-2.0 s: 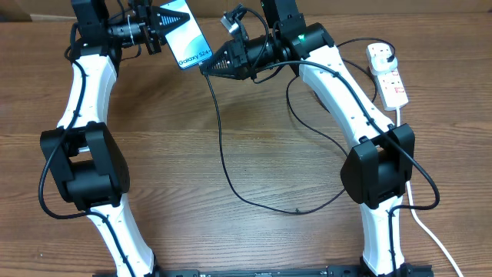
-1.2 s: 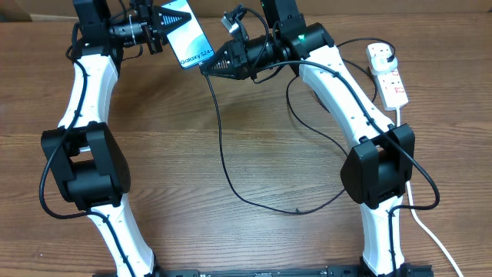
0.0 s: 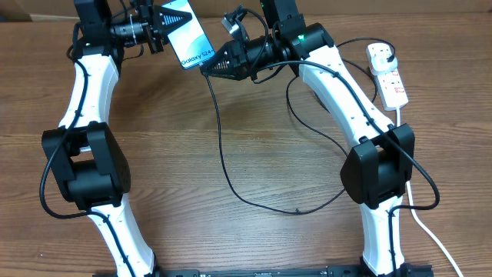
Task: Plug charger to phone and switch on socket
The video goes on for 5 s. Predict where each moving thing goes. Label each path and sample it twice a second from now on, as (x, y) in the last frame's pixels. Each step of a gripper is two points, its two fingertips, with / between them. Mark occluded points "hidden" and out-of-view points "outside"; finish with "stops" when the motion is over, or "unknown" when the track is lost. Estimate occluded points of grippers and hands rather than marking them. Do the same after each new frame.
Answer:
Galaxy S24+ phone: (188, 34) (188, 34) (189, 35) (192, 37) (185, 36) (164, 34) (164, 34) (164, 34) (165, 34) (169, 34) (170, 35)
black charger cable plug: (204, 69) (204, 69) (202, 82) (201, 100) (201, 100) (201, 100) hidden hidden hidden hidden hidden
robot's left gripper: (191, 19)/(191, 18) (191, 18)/(191, 18) (194, 20)/(194, 20) (197, 22)/(197, 22) (188, 19)/(188, 19) (165, 17)/(165, 17) (166, 17)/(166, 17) (166, 17)/(166, 17) (167, 18)/(167, 18) (172, 18)/(172, 18) (172, 19)/(172, 19)
robot's right gripper: (205, 71)/(205, 71) (204, 68)/(204, 68) (204, 66)/(208, 69) (211, 68)/(218, 74) (221, 86)/(239, 88) (202, 104)/(220, 99) (198, 104)/(214, 98) (200, 110)/(211, 104) (224, 123)/(224, 123) (223, 126)/(224, 125) (221, 127)/(221, 127)

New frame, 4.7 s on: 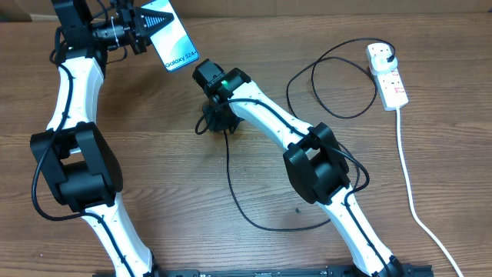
Galaxy S24+ phone: (170, 35) (170, 35) (174, 37) (177, 38) (178, 38) (184, 39) stops
black charger cable plug: hidden hidden (208, 78) (208, 82) (204, 83) (200, 85) (198, 85) (199, 84) stops
robot's left gripper: (172, 19)/(172, 19) (172, 19)/(172, 19) (175, 21)/(175, 21) (182, 22)/(182, 22) (182, 22)/(182, 22) (190, 23)/(190, 23) stops
robot's right gripper: (220, 127)/(224, 126) (222, 128)/(222, 128) (216, 95)/(216, 95) (210, 97)/(210, 97) (206, 96)/(206, 96) (202, 100)/(202, 100) (201, 98)/(201, 98) (203, 99)/(203, 99) (202, 98)/(202, 98) (202, 96)/(202, 96) (200, 93)/(200, 93)

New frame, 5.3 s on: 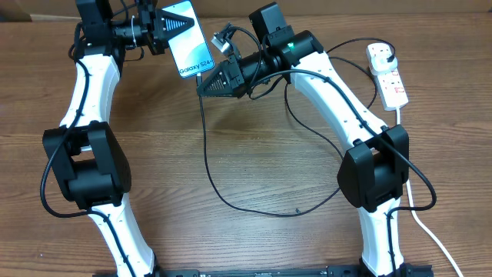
Galaxy S24+ phone: (188, 39) (189, 37) (189, 37) (190, 36) (191, 36) (190, 36) (173, 36) (157, 35) (158, 35) (164, 35) (164, 35)
black charger cable plug: (199, 80) (201, 78) (202, 76) (203, 74) (205, 78) (207, 91) (198, 105) (191, 116) (191, 116) (191, 116) hidden
robot's left gripper: (193, 23)/(193, 23) (193, 22)/(193, 22) (194, 21)/(194, 21) (195, 21)/(195, 21) (195, 20)/(195, 20) (197, 22)/(197, 21) (195, 22)/(195, 22) (155, 18)/(155, 18) (158, 19)/(158, 18) (166, 19)/(166, 19) (166, 19)/(166, 19)
robot's right gripper: (201, 92)/(201, 92) (205, 88)/(205, 88) (204, 87)/(204, 87) (204, 85)/(204, 85) (208, 82)/(208, 82) (219, 70)/(219, 70) (223, 75)/(224, 76) (200, 103)/(211, 101) (195, 122)/(206, 117) (190, 122)/(199, 117) (198, 125)/(198, 125)

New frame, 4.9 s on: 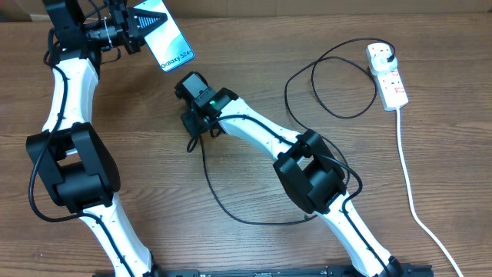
Galaxy S24+ phone: (164, 35) (168, 35) (172, 36) (174, 37) (177, 37) (181, 38) (181, 38) (182, 38) (169, 39) stops
black charger cable plug: hidden hidden hidden hidden hidden (215, 86) (216, 99) (216, 112) stops
robot's left gripper: (166, 19)/(166, 19) (169, 20)/(169, 20) (176, 20)/(175, 20) (177, 21)/(177, 20) (182, 22)/(182, 22) (185, 23)/(185, 22) (188, 23)/(188, 23) (185, 22)/(185, 22) (174, 22)/(174, 22) stops
robot's right gripper: (196, 124)/(197, 124) (219, 132)/(219, 132) (231, 122)/(231, 122) (226, 121)/(227, 121) (224, 121)/(224, 121) (219, 97)/(219, 97) (219, 100)/(219, 100) (217, 99)/(226, 98) (207, 113)/(219, 109) (210, 118)/(222, 114) (210, 116)/(218, 113)

